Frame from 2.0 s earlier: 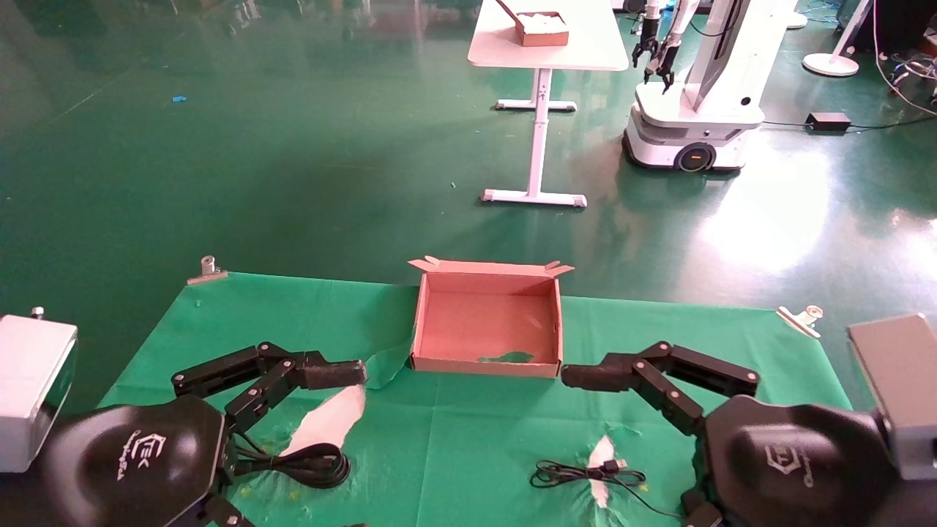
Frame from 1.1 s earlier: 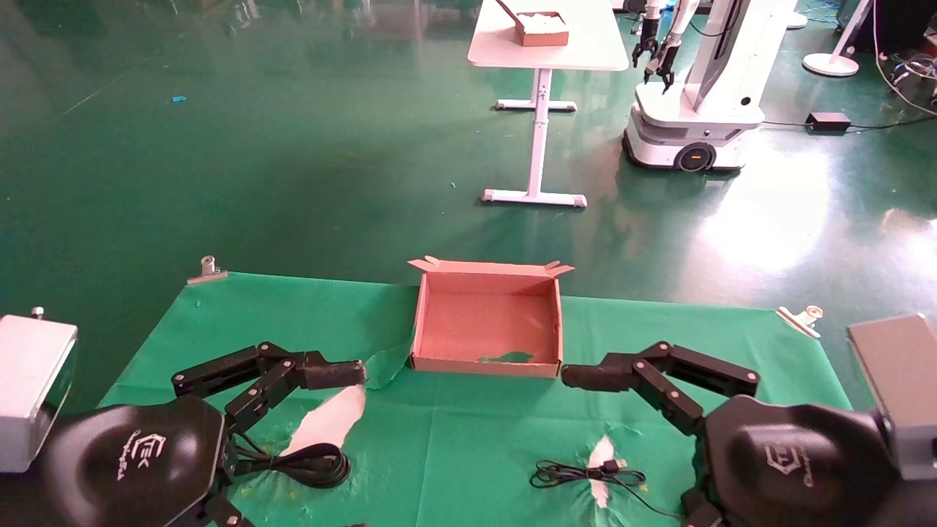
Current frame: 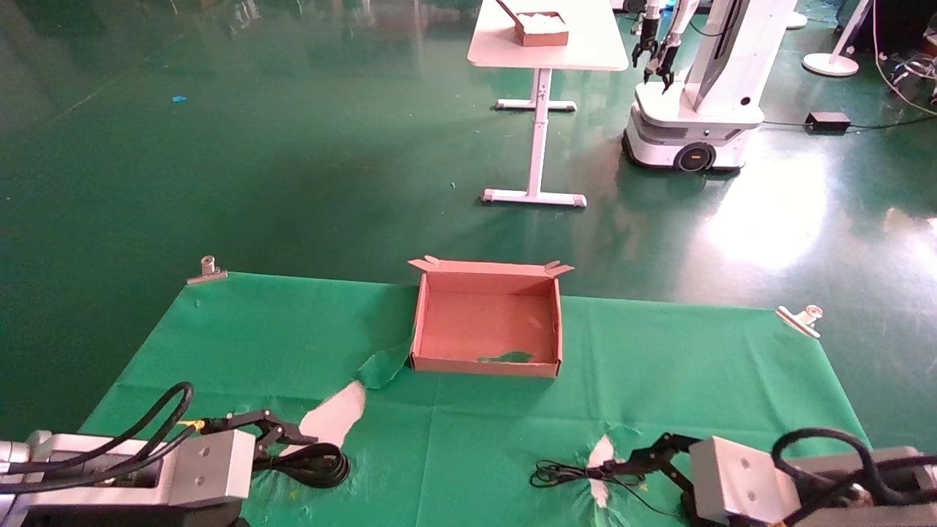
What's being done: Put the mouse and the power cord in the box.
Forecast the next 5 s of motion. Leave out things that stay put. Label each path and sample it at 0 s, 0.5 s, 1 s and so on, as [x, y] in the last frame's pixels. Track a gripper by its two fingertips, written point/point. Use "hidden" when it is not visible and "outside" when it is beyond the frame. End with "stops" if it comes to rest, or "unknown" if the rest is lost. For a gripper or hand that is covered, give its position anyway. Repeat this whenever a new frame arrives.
black coiled power cord: [286, 465] [286, 465] [286, 465] [286, 465] [286, 465] [286, 465] [286, 465] [288, 455] [290, 445] [291, 441] [328, 377]
robot's left gripper: outside/[312, 460] [289, 514]/[303, 446] [282, 477]/[296, 418] [279, 471]/[292, 414] [282, 469]/[294, 412] [282, 469]/[294, 412] [282, 469]/[294, 412] [284, 464]/[295, 417] [289, 453]/[295, 427] [292, 444]/[294, 434] [303, 394]/[304, 384]
robot's right gripper: outside/[617, 473] outside/[617, 464] outside/[624, 459] outside/[627, 462] outside/[627, 467] [605, 504]/[594, 438] [587, 490]/[578, 429] [586, 487]/[578, 433] [579, 485]/[575, 453] [586, 471]/[585, 461] [631, 427]/[632, 422]

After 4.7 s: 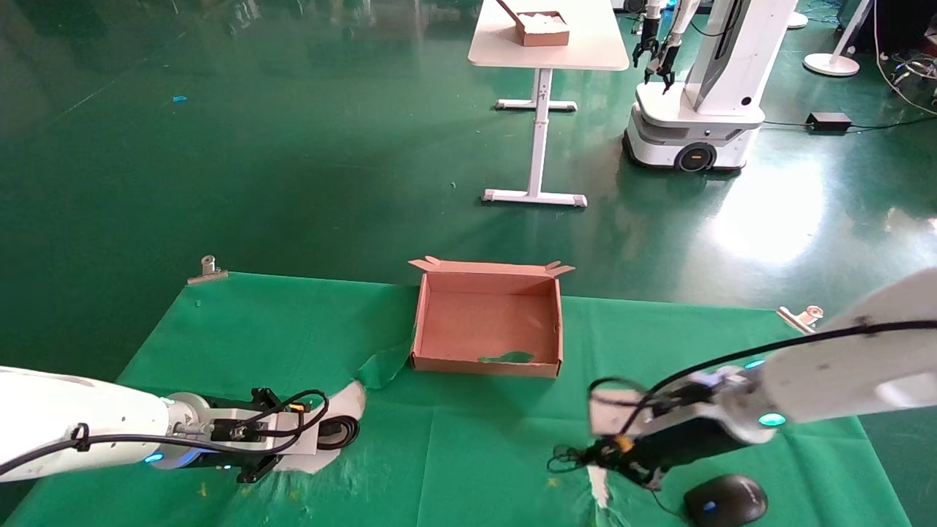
black coiled power cord: [291, 441] [353, 335] [414, 312] [476, 318] [488, 332] [495, 341] stops
black wired mouse: [723, 501] [739, 487] [764, 465] [791, 441] [753, 436] [678, 413] [566, 362] [519, 331] [527, 330] stops
robot's left gripper: [291, 433]/[293, 424] [344, 352]/[344, 342] [462, 309]/[463, 300] [474, 316]/[475, 307] [466, 315]/[469, 296] [333, 275]/[330, 238] [270, 277]/[263, 227] stops
robot's right gripper: [598, 454]/[597, 447] [658, 401]/[659, 396] [725, 324]/[726, 319] [779, 312]/[781, 307] [756, 315]/[758, 309] [673, 297]/[674, 291] [534, 249]/[535, 244] [479, 265]/[480, 261] [503, 284]/[503, 279] [500, 286]/[501, 273] [488, 310]/[496, 274]

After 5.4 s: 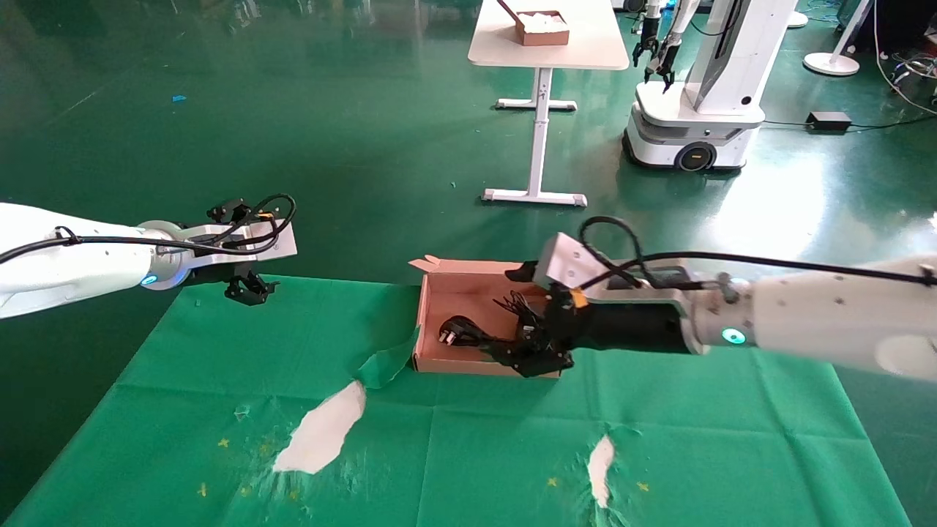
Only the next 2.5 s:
robot's left gripper: [270, 278]/[263, 226] [310, 310]/[297, 260] [373, 348]/[352, 298] [401, 367]/[376, 311] [388, 424]/[370, 338] outside/[349, 405]
robot's right gripper: [486, 328]/[504, 277] [503, 351]/[528, 287] [538, 413]/[558, 324] [571, 503]/[578, 377] stops

